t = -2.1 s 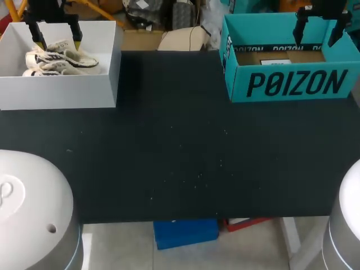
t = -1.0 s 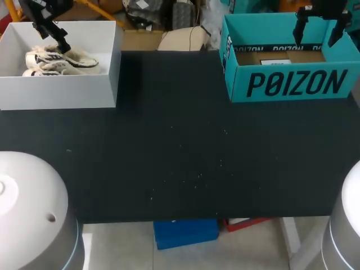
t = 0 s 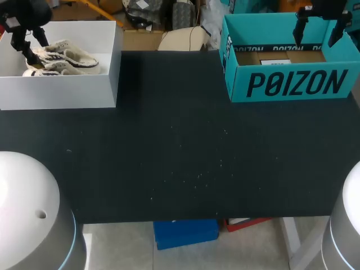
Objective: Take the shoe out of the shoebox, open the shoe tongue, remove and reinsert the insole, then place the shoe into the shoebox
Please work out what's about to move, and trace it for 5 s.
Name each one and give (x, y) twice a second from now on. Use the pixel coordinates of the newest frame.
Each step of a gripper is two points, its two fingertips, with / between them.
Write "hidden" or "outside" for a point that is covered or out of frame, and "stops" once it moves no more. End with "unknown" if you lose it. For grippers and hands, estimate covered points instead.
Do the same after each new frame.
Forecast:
black and white canvas shoe: (57, 76) (57, 76) (57, 76) (57, 76) (56, 75) (54, 70) (52, 66) (51, 51) (73, 38) (120, 55) (143, 87)
robot's left gripper: (46, 46)/(43, 66) (45, 41)/(43, 54) (53, 50)/(50, 59) (63, 60)/(60, 67) (69, 71)/(66, 76) (72, 75)/(70, 79) (68, 74)/(68, 75) (56, 44)/(56, 44) (76, 19)/(76, 19) (135, 47)/(135, 48) (178, 89)/(178, 89)

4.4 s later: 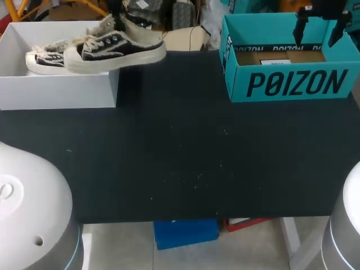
black and white canvas shoe: (115, 48) (138, 81) (161, 113) (179, 139) stops
robot's left gripper: (121, 38)/(121, 39) (173, 81)/(173, 82) (186, 114)/(186, 115) (189, 126)/(189, 130) (180, 103)/(180, 120) (154, 102)/(153, 121) (151, 103)/(151, 122) (151, 103)/(150, 122) (149, 99)/(146, 120) (152, 97)/(150, 117) (152, 97)/(150, 117)
robot's right gripper: (299, 46)/(327, 46) (299, 46)/(327, 46) (299, 46)/(327, 46) (299, 46)/(327, 46) (299, 46)/(327, 46) (299, 46)/(327, 46) (299, 46)/(327, 46) (299, 46)/(327, 46) (299, 46)/(327, 46) (288, 48)/(315, 45) (275, 66)/(296, 53)

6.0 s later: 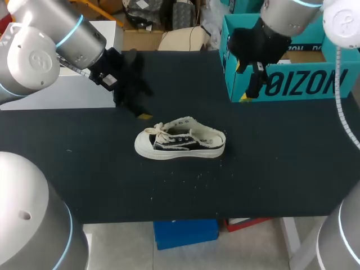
robot's left gripper: (152, 97)/(150, 117) (152, 97)/(150, 117) (152, 97)/(150, 117) (152, 97)/(150, 117) (152, 97)/(150, 117) (152, 97)/(150, 117) (152, 97)/(150, 117) (152, 97)/(150, 117) (152, 97)/(150, 117) (152, 97)/(150, 117) (155, 99)/(159, 117)
robot's right gripper: (243, 100)/(238, 76) (234, 117)/(227, 93) (227, 132)/(227, 108) (221, 140)/(221, 116) (227, 135)/(227, 112) (219, 148)/(221, 126) (215, 150)/(217, 129) (212, 152)/(214, 131) (208, 155)/(210, 135) stops

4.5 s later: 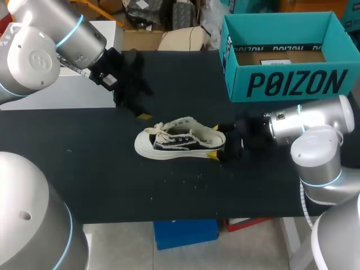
robot's left gripper: (152, 97)/(150, 117) (155, 99)/(159, 117) (157, 100)/(168, 117) (158, 96)/(180, 103) (157, 106)/(184, 106) (163, 112)/(191, 115) (166, 121)/(194, 126) (172, 125)/(199, 134) (173, 126)/(195, 135) (182, 135)/(185, 136) (184, 131)/(185, 131)

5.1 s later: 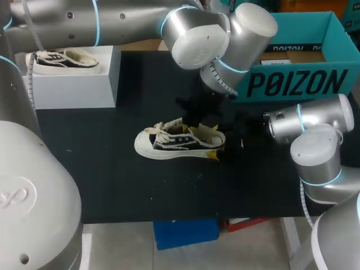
robot's left gripper: (184, 129)/(185, 129) (173, 119)/(173, 120) (161, 122)/(161, 122) (146, 125)/(155, 126) (125, 127)/(154, 129) (119, 134)/(148, 135) (130, 121)/(160, 123) (171, 113)/(185, 115) (183, 111)/(183, 111) (186, 112)/(186, 112) (187, 113)/(187, 113)

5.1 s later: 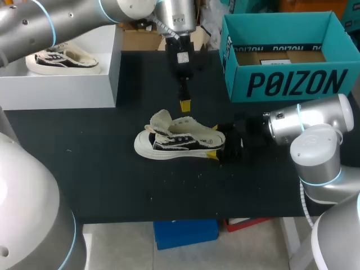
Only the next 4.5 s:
robot's left gripper: (188, 112)/(188, 112) (190, 114)/(190, 114) (191, 116)/(191, 116) (187, 119)/(187, 119) (192, 123)/(192, 123) (185, 124)/(185, 124) (183, 131)/(183, 131) (189, 135)/(189, 135) (194, 144)/(194, 144) (195, 149)/(195, 149)

